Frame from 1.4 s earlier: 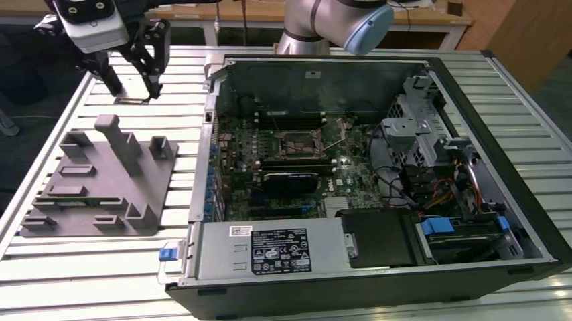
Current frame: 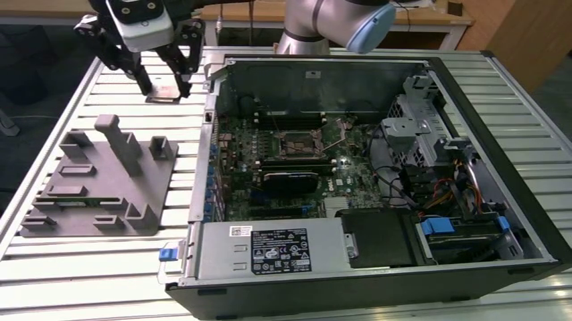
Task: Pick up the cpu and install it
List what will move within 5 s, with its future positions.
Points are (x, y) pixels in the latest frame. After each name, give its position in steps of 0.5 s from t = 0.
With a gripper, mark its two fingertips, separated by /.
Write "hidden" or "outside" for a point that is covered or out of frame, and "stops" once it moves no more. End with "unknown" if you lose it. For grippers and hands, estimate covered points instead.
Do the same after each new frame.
silver square CPU: (164, 91) (178, 90) (191, 90) (203, 89) (214, 90) (226, 90) (237, 91) (245, 94) (251, 98) (257, 102) (264, 105)
gripper: (184, 93)/(152, 91) (196, 92)/(164, 91) (209, 92)/(177, 91) (223, 92)/(191, 91) (236, 92)/(205, 90) (247, 92)/(216, 91) (255, 94)/(224, 92) (261, 97)/(231, 96) (268, 101)/(238, 99) (274, 105)/(244, 103) (278, 109)/(250, 107)

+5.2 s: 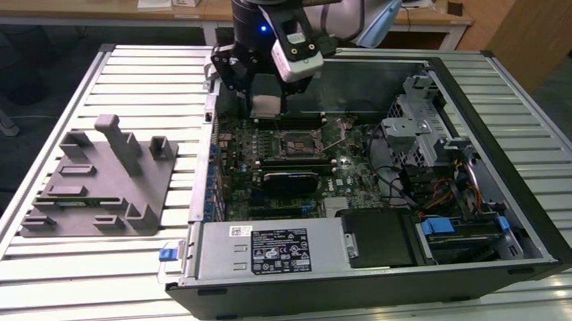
silver square CPU: (266, 107) (273, 107) (279, 107) (285, 108) (292, 108) (295, 110) (297, 113) (297, 117) stops
gripper: (281, 109)/(252, 108) (287, 109)/(259, 108) (293, 109)/(266, 108) (299, 109)/(272, 107) (305, 110)/(277, 108) (308, 113)/(281, 111) (309, 117)/(283, 115) (309, 120)/(283, 119) stops

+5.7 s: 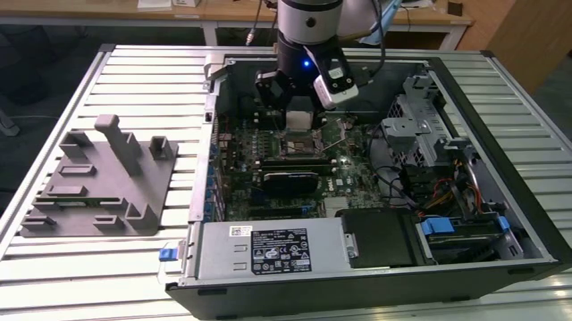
silver square CPU: (299, 121) (299, 122) (300, 124) (301, 125) (302, 127) (302, 129) (301, 131) stops
gripper: (310, 124)/(285, 123) (311, 124)/(286, 124) (311, 126)/(286, 125) (312, 127)/(288, 126) (313, 128)/(289, 128) (313, 131)/(289, 131) (313, 134)/(289, 133) stops

